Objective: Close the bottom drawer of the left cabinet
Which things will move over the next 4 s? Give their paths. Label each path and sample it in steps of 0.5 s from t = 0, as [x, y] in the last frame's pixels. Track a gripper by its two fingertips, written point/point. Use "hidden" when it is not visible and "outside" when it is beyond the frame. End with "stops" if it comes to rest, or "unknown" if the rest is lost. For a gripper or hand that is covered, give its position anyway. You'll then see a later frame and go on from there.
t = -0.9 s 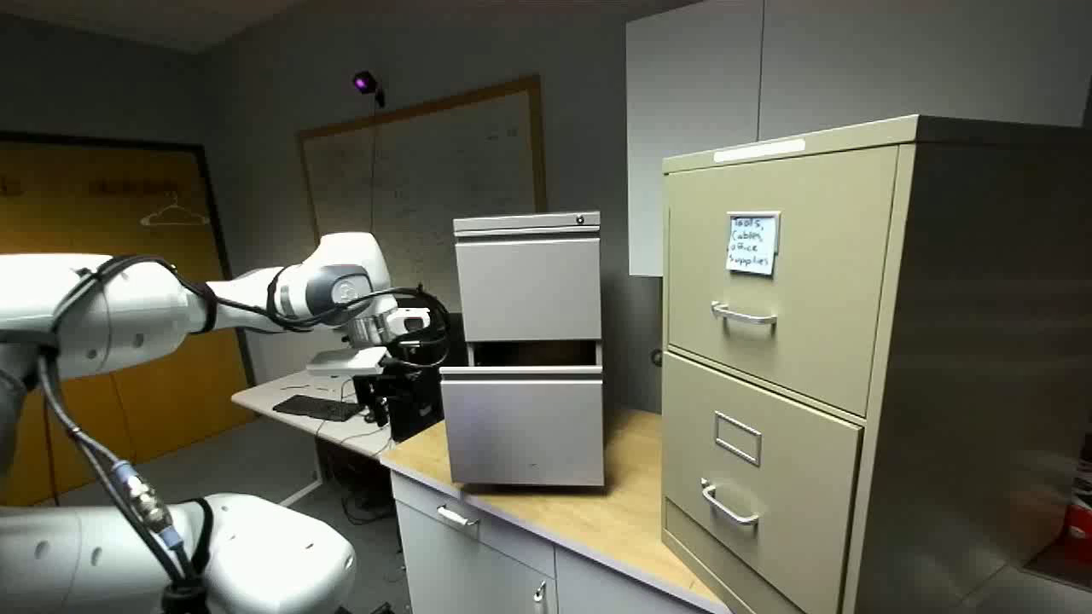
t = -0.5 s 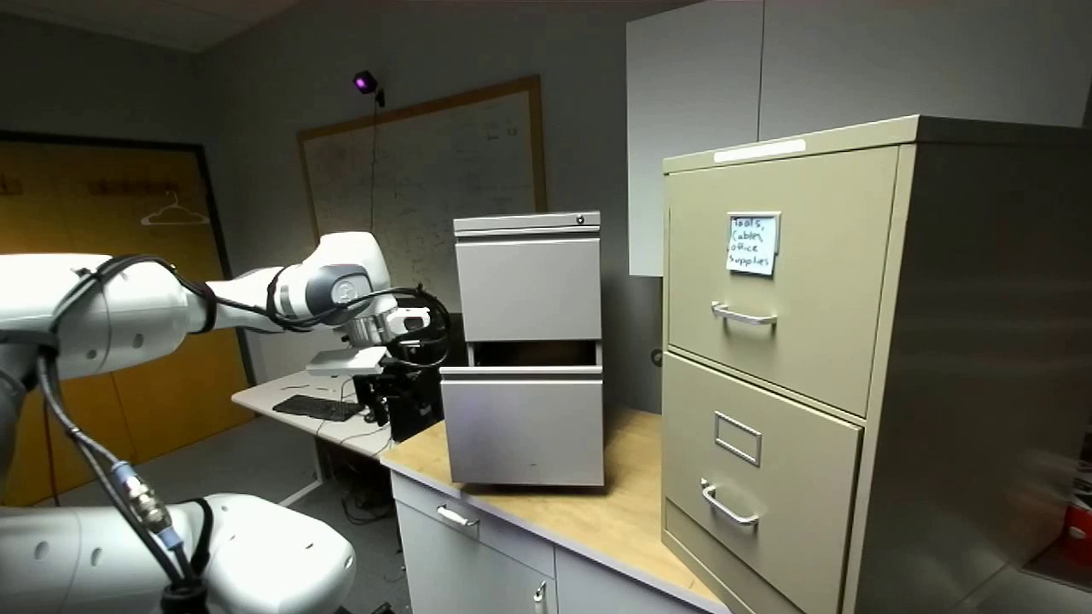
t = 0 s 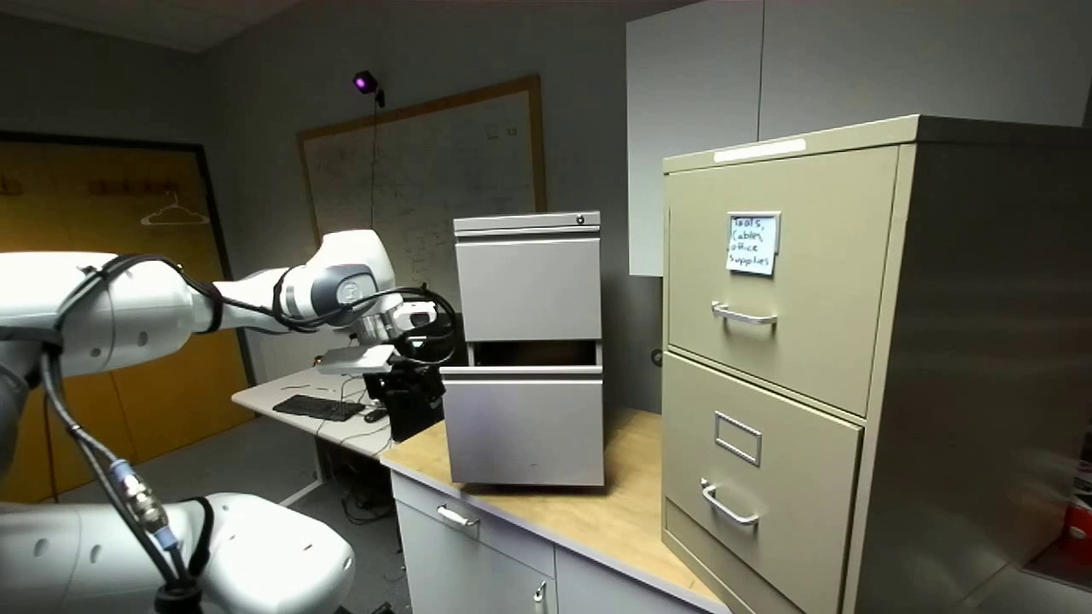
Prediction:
gray cabinet drawer: [526, 416] [526, 416] [526, 416] [526, 416] [526, 416] [526, 414] [529, 403] [533, 396] [534, 392]
gripper: [435, 418]/[397, 417] [476, 395]/[442, 392] [515, 393]/[500, 388] [525, 373]/[525, 373] [529, 399]/[528, 398] [531, 395]/[531, 395] [523, 367]/[522, 367] [524, 358]/[524, 358] [522, 352]/[522, 352]

